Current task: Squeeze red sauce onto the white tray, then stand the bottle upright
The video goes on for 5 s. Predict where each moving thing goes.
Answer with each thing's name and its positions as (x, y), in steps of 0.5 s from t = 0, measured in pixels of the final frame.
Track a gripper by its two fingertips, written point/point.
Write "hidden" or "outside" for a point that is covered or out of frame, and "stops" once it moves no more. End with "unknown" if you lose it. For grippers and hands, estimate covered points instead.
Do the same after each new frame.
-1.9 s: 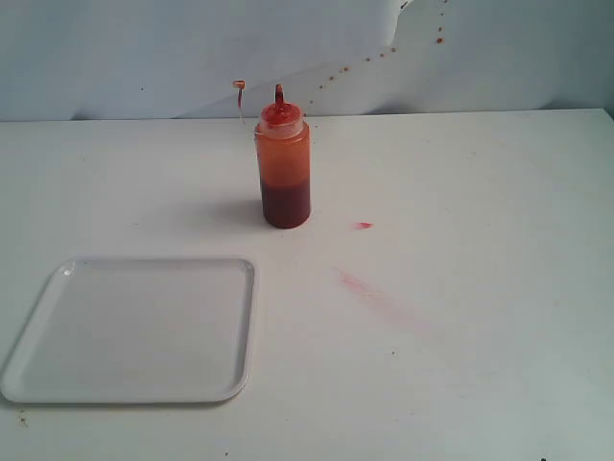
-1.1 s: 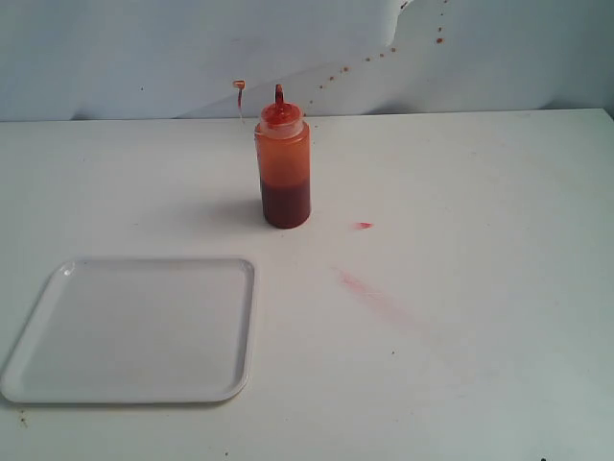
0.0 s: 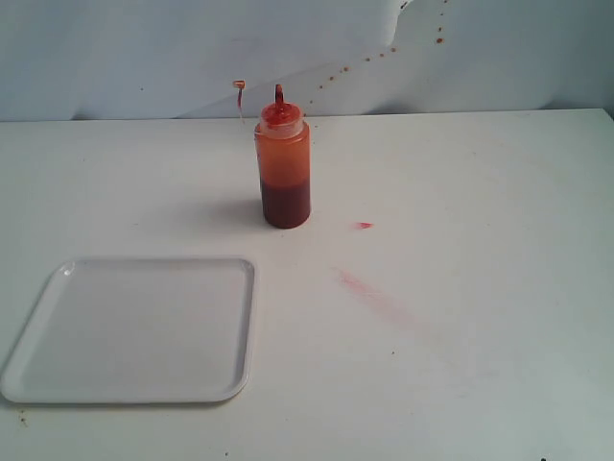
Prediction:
robot's left gripper: outside outside outside outside outside (98, 161)/(98, 161) (184, 173)/(184, 173) (191, 177)/(229, 206) (217, 181)/(257, 211) (262, 183)/(310, 213) (248, 175)/(300, 195)

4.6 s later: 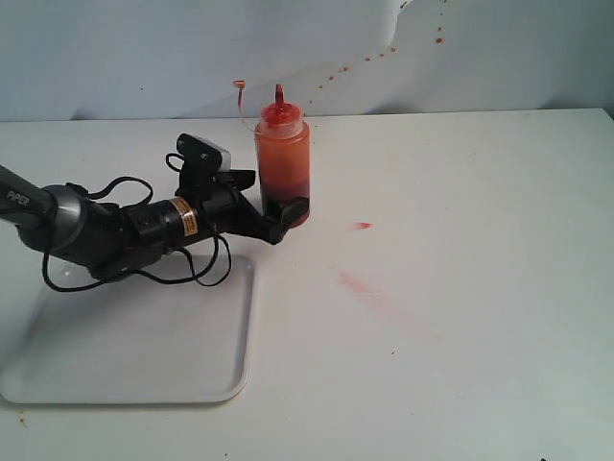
robot's left gripper: (258, 179)/(308, 205) (249, 177)/(301, 197) (257, 180)/(307, 203) (268, 176)/(315, 201) (267, 175)/(315, 200) (265, 173)/(313, 196) (270, 175)/(317, 198) (278, 177)/(325, 201) (277, 179)/(320, 199) (283, 180)/(314, 204) (283, 180)/(314, 204)

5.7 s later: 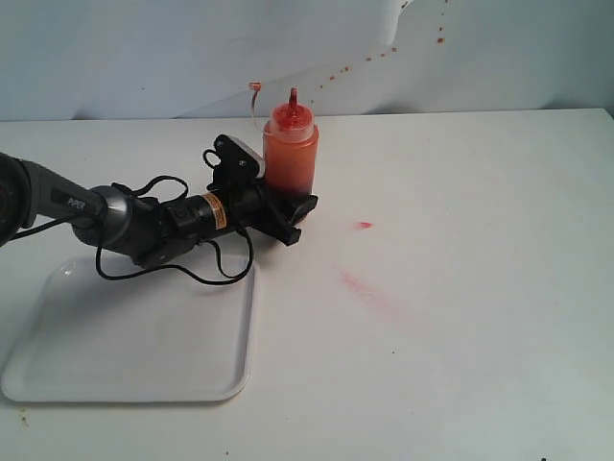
red sauce squeeze bottle: (290, 164) (296, 177) (234, 156) (176, 142) (107, 109) (41, 112) (6, 172) (14, 193) (22, 213) (22, 224) (27, 224)
robot's left gripper: (285, 179)/(315, 204) (298, 187)/(325, 214) (244, 173)/(272, 198) (191, 156)/(230, 187) (108, 108)/(166, 142) (22, 126)/(91, 165) outside/(13, 251) outside outside outside outside

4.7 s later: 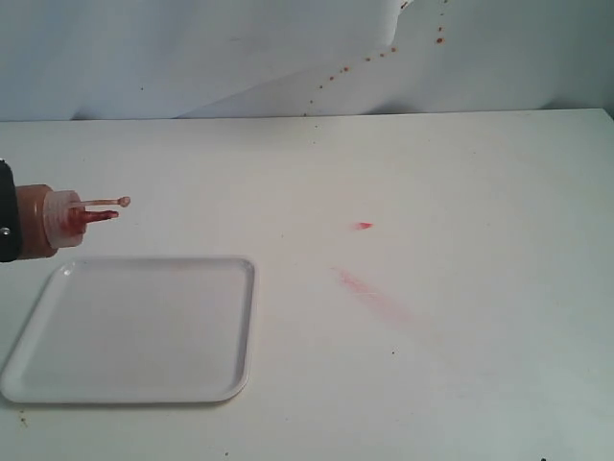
red sauce squeeze bottle: (17, 223) (36, 225) (38, 227) (18, 273) (13, 275) (12, 268) (11, 264) (9, 260) (10, 261) (13, 260) (13, 248)
robot's right gripper: outside outside outside outside outside outside outside outside outside outside (473, 190)/(473, 190)

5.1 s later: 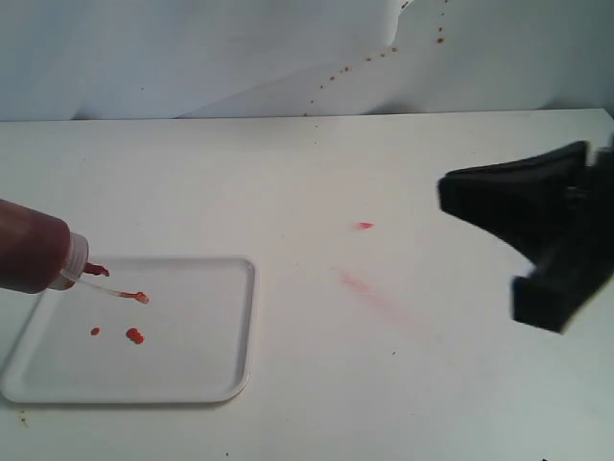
robot's right gripper: (437, 191)/(437, 191) (272, 240)/(272, 240) (237, 242)/(237, 242) (236, 247)/(242, 234) (151, 278)/(189, 204) (95, 294)/(137, 204) (88, 268)/(140, 185) (45, 276)/(86, 206) (22, 311)/(59, 224) outside/(31, 219) outside/(31, 226)

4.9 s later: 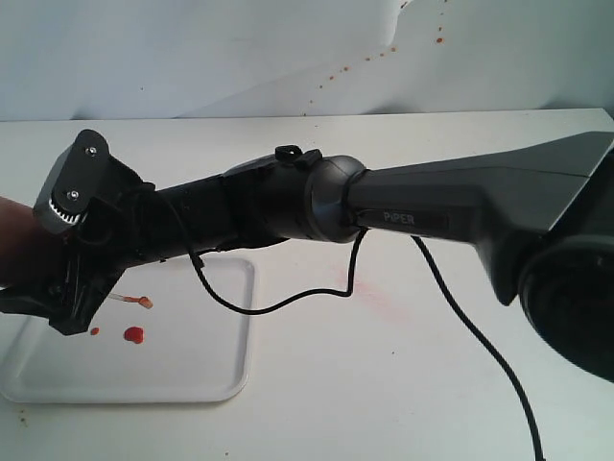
red sauce squeeze bottle: (16, 247) (16, 249) (16, 249) (16, 249) (15, 250) (14, 252) (14, 253) (13, 254) (10, 258) (11, 260) (12, 263)
robot's right gripper: outside/(34, 222) outside/(28, 229) outside/(29, 229) outside/(30, 228) outside/(36, 217) outside/(23, 214) outside/(13, 218) outside/(13, 220) outside/(24, 215) (7, 286)/(56, 214) (97, 320)/(138, 261)

